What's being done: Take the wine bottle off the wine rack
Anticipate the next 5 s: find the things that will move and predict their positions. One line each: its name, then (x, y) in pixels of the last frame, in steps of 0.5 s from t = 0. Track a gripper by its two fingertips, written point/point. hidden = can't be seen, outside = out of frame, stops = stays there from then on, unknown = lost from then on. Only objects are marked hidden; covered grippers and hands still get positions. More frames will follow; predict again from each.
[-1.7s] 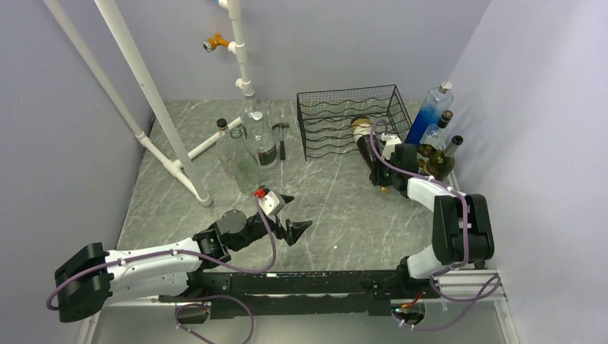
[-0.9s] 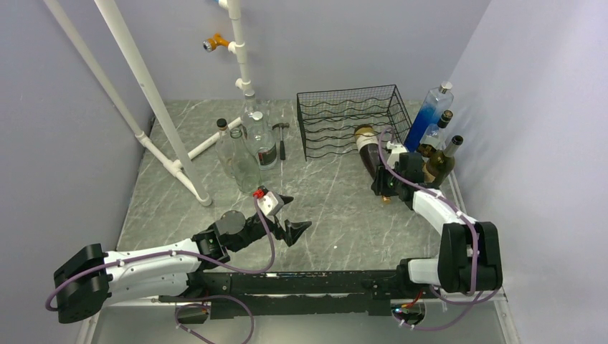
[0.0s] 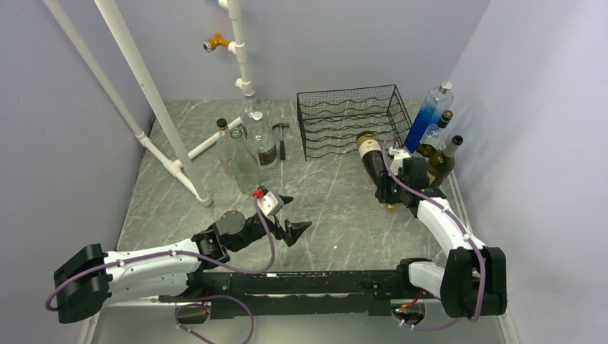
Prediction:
brown wine bottle with gold top: (374, 163) (375, 166) (377, 168) (376, 171) (374, 178) (370, 185) (360, 195) (349, 204) (341, 208) (334, 211) (327, 211)
robot's left gripper: (293, 199)/(311, 222) (293, 198)/(311, 221) (293, 199)/(311, 221) (293, 199)/(310, 221) (293, 199)/(310, 221) (296, 203)/(312, 228) (304, 208)/(315, 236) (322, 202)/(330, 232) (328, 192)/(334, 222) (343, 189)/(341, 215) (353, 198)/(345, 218)
robot's right gripper: (376, 194)/(385, 193) (378, 196)/(386, 195) (379, 198)/(388, 197) (382, 201)/(391, 199) (384, 206)/(393, 203) (391, 211)/(398, 206) (391, 208)/(395, 200) (381, 210)/(383, 200) (376, 208)/(375, 198) (369, 208)/(367, 197) (363, 204)/(360, 194)

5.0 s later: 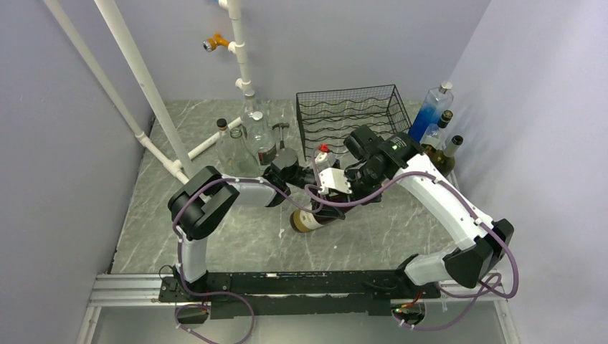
brown wine bottle with gold top: (327, 211) (325, 212) (323, 214) (321, 215) (319, 216) (317, 216) stops
robot's right gripper: (363, 203)/(360, 193) (361, 201)/(359, 191) (360, 201)/(358, 191) (359, 201)/(357, 190) (359, 198)/(355, 175) (365, 187)/(364, 159) (377, 189)/(390, 158) (360, 179)/(373, 167) (355, 183)/(363, 175) (354, 182)/(360, 177) (356, 179)/(358, 177)

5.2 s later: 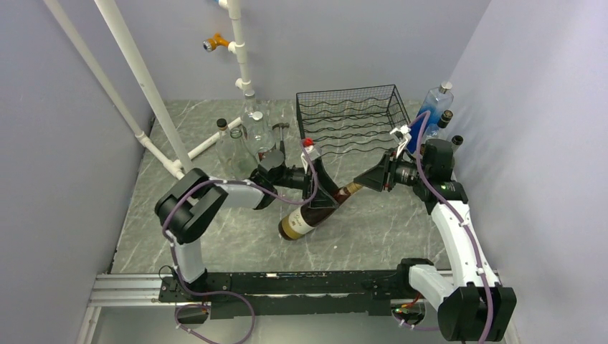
brown wine bottle with gold top: (313, 215) (313, 214) (309, 214) (305, 215) (303, 216) (295, 216) (281, 206) (275, 188) (276, 175) (279, 165) (279, 160)
robot's left gripper: (340, 192)/(339, 205) (324, 175)/(332, 195) (323, 175)/(335, 203) (330, 175)/(342, 192) (334, 182)/(341, 192) (321, 182)/(329, 192) (288, 170)/(298, 177) (279, 149)/(290, 154) (278, 136)/(289, 140) (279, 128)/(290, 133) (278, 127)/(289, 132)
robot's right gripper: (355, 178)/(358, 176) (353, 177)/(356, 175) (345, 176)/(348, 173) (339, 175)/(342, 171) (337, 175)/(341, 171) (335, 169)/(343, 152) (354, 180)/(361, 159) (354, 188)/(362, 167) stops

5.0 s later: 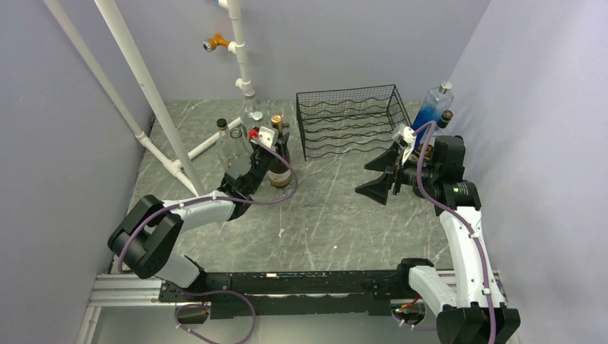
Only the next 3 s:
robot's left gripper: (278, 127)/(288, 132) (269, 125)/(285, 131) (258, 116)/(287, 126) (251, 122)/(279, 134) (242, 156)/(266, 171) (230, 187)/(254, 201) (221, 194)/(246, 205)
robot's right gripper: (356, 187)/(365, 166) (356, 187)/(365, 166) (357, 188)/(365, 165) (361, 186)/(374, 163) (374, 174)/(397, 159) (384, 168)/(411, 161) (391, 165)/(419, 162)

